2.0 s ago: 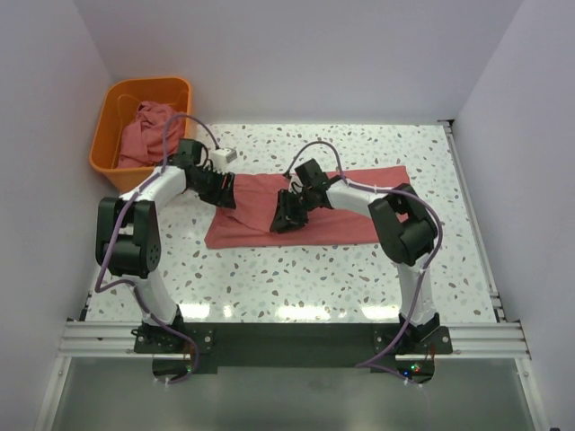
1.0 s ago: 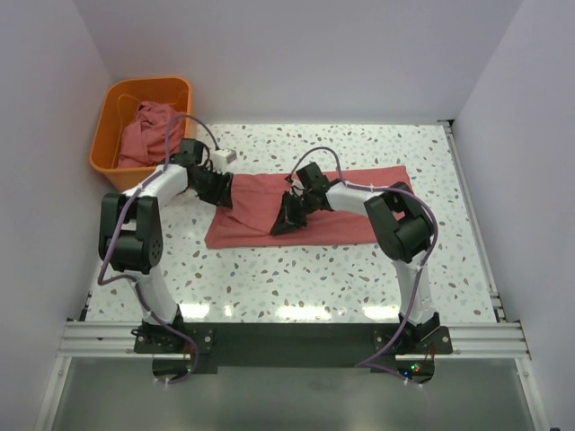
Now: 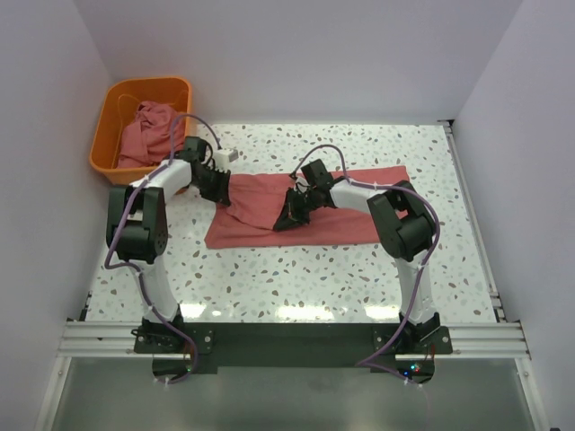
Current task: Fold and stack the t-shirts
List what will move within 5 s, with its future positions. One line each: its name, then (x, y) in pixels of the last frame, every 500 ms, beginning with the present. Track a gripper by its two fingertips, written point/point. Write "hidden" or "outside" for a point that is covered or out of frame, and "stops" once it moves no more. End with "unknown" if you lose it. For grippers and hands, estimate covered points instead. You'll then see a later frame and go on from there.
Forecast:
red t-shirt: (310, 209) (310, 209) (310, 209) (310, 209) (310, 209) (310, 209) (310, 209) (310, 209) (310, 209) (310, 209) (318, 193)
robot's left gripper: (229, 204)/(230, 204) (228, 206)/(230, 206) (233, 185)/(233, 185) (237, 171)/(237, 171) (238, 171)/(238, 171) (231, 187)/(231, 187) (227, 206)/(227, 206) (222, 203)/(227, 204) (236, 203)/(240, 205) (233, 220)/(237, 221) (235, 165)/(243, 169)
robot's right gripper: (275, 229)/(275, 229) (275, 229)/(276, 229) (277, 221)/(278, 221) (281, 213)/(281, 213) (283, 209)/(283, 209) (284, 211)/(284, 211) (287, 224)/(287, 224) (286, 227)/(292, 229) (276, 209)/(279, 210) (286, 211)/(289, 211) (371, 181)/(379, 180)

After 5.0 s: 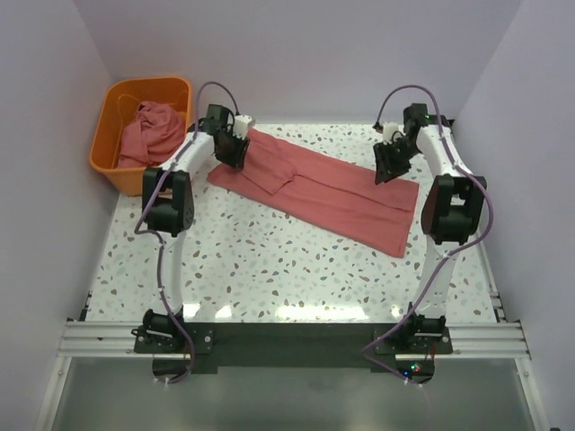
red t-shirt: (319, 191) (318, 201) (317, 215) (316, 229) (318, 227) (317, 225) (317, 224) (314, 226) (298, 229) (298, 229) (302, 219)
robot's left gripper: (235, 163)/(243, 167) (233, 154)/(244, 159) (234, 190)/(243, 195) (253, 193)/(261, 199) (263, 183)/(269, 187) (273, 172)/(281, 178) (270, 179)/(278, 185) (266, 204)/(273, 210) (252, 190)/(260, 194) (266, 202)/(271, 205) (271, 199)/(273, 200)
robot's right gripper: (375, 183)/(382, 181) (384, 214)/(388, 212) (356, 267)/(358, 264) (351, 241)/(353, 239) (356, 266)/(357, 265) (319, 275)/(321, 273) (340, 244)/(341, 244) (345, 274)/(345, 274) (312, 280)/(312, 280) (321, 211)/(322, 211) (328, 200)/(328, 200)

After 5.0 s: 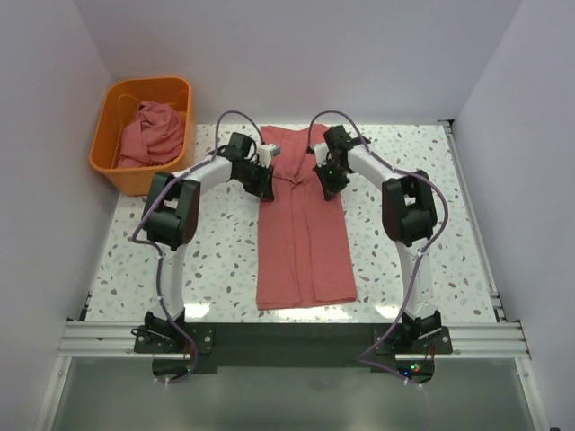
red t-shirt: (303, 218) (297, 207) (296, 204) (296, 204) (296, 204) (296, 204) (296, 205) (296, 210) (296, 204) (296, 194) (296, 186)
robot's left gripper: (271, 198)/(273, 199) (267, 184)/(270, 185) (259, 165)/(273, 175) (236, 145)/(251, 179) (244, 271)/(236, 298) (251, 277)/(243, 295) (262, 274)/(257, 285) (266, 287)/(266, 287) (268, 264)/(268, 264) (273, 213)/(273, 213) (273, 184)/(273, 184)
robot's right gripper: (328, 199)/(328, 199) (324, 188)/(324, 188) (315, 172)/(328, 166) (331, 174)/(350, 145) (351, 289)/(347, 266) (346, 293)/(340, 275) (338, 285)/(335, 276) (332, 286)/(332, 286) (333, 270)/(333, 270) (327, 216)/(327, 216) (326, 193)/(325, 193)

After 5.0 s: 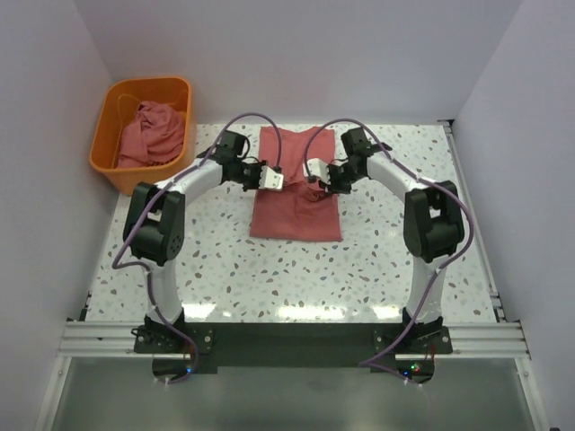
red t-shirt: (296, 186) (296, 186) (296, 186) (296, 186) (296, 186) (296, 180) (297, 193) (301, 231) (301, 244) (299, 227) (300, 224)
robot's left gripper: (273, 184)/(273, 184) (273, 178)/(272, 186) (255, 174)/(256, 196) (262, 232)/(258, 253) (263, 230)/(261, 238) (265, 210)/(265, 210) (260, 217)/(260, 217) (258, 249)/(258, 249) (262, 222)/(262, 222) (270, 191)/(270, 191) (270, 196)/(270, 196)
robot's right gripper: (326, 193)/(325, 193) (328, 194)/(328, 181) (335, 202)/(335, 190) (334, 246)/(333, 236) (331, 238)/(330, 236) (331, 222)/(331, 222) (340, 221)/(340, 221) (351, 256)/(351, 256) (347, 231)/(347, 230) (340, 201)/(340, 201) (336, 199)/(336, 199)

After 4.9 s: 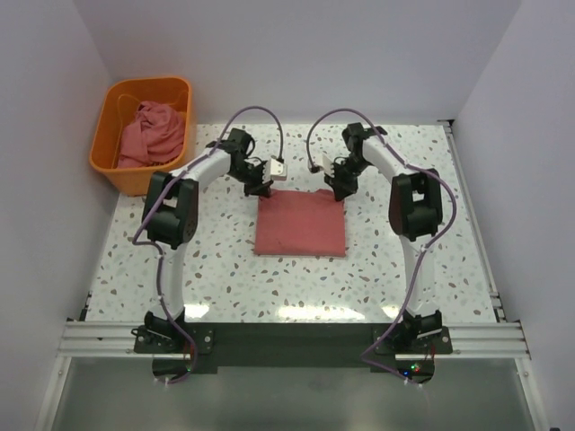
red t-shirt: (300, 224) (300, 224) (300, 224) (299, 218) (297, 212) (294, 212) (251, 221) (210, 246) (175, 258) (166, 256) (157, 254)
robot's left gripper: (270, 196)/(270, 196) (264, 187)/(264, 200) (271, 178)/(276, 189) (270, 191)/(277, 193) (276, 161)/(296, 173) (279, 205)/(303, 217) (227, 217)/(249, 232) (186, 241)/(209, 256) (141, 255)/(166, 269) (124, 253)/(150, 265) (107, 208)/(138, 221)
robot's right gripper: (337, 200)/(337, 200) (334, 199)/(337, 187) (324, 192)/(325, 191) (322, 194)/(325, 193) (334, 171)/(352, 166) (354, 184)/(377, 180) (360, 186)/(384, 179) (362, 186)/(386, 178) stops

